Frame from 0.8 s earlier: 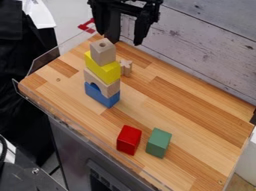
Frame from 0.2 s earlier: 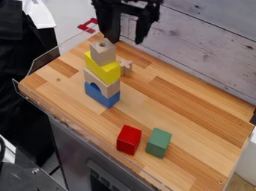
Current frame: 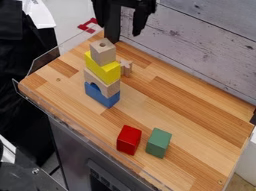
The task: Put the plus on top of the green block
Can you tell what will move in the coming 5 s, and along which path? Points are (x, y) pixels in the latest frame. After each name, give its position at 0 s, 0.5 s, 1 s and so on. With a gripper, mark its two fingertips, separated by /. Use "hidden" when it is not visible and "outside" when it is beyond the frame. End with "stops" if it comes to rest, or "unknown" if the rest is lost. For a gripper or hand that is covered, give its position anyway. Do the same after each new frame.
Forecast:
wooden plus-shaped block: (125, 68) (125, 68) (125, 68) (125, 68) (124, 68) (122, 67) (120, 63) (135, 53) (148, 54) (157, 61) (149, 88)
black robot gripper: (101, 27)/(136, 35) (106, 35)/(137, 43) (110, 41)/(140, 50) (105, 53)/(134, 62) (105, 58)/(132, 68) (108, 64)/(128, 71) (110, 64)/(124, 70) (125, 56)/(141, 60) (137, 57)/(153, 62) (144, 65)/(161, 71) (136, 91)/(153, 98)

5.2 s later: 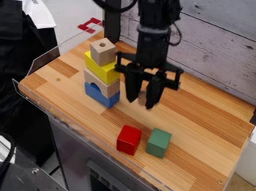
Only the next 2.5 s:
wooden plus-shaped block: (144, 99) (146, 113) (150, 121) (151, 128) (154, 135) (155, 137)
black robot gripper: (131, 102)/(148, 108) (132, 116)/(150, 124) (135, 123)/(152, 132) (136, 129)/(153, 140) (138, 136)/(155, 148) (139, 137)/(156, 149)

